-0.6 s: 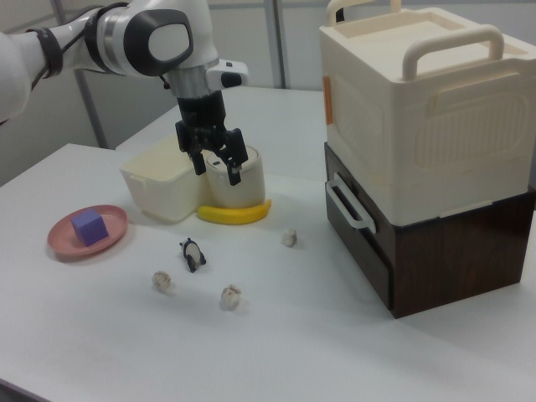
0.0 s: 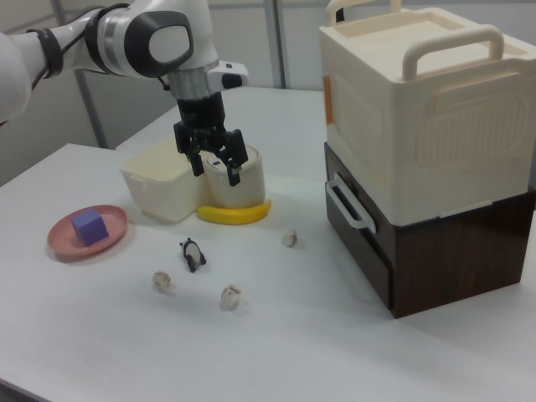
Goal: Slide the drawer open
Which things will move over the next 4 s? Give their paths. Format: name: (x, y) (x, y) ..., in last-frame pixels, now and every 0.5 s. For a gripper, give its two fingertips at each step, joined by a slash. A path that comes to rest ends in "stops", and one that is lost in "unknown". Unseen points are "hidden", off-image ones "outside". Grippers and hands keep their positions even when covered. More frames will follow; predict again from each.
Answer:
dark wooden drawer with white handle: (400, 203) (400, 203) (400, 203) (400, 203) (399, 204) (397, 204) (372, 212) (360, 215) (360, 215)
black robot gripper: (198, 175)/(234, 184) (235, 184)/(273, 183) (273, 193)/(312, 181) (310, 203)/(351, 180) (311, 209)/(348, 189) (312, 215)/(345, 197) (280, 211)/(307, 200) (230, 194)/(261, 192) (193, 180)/(231, 182)

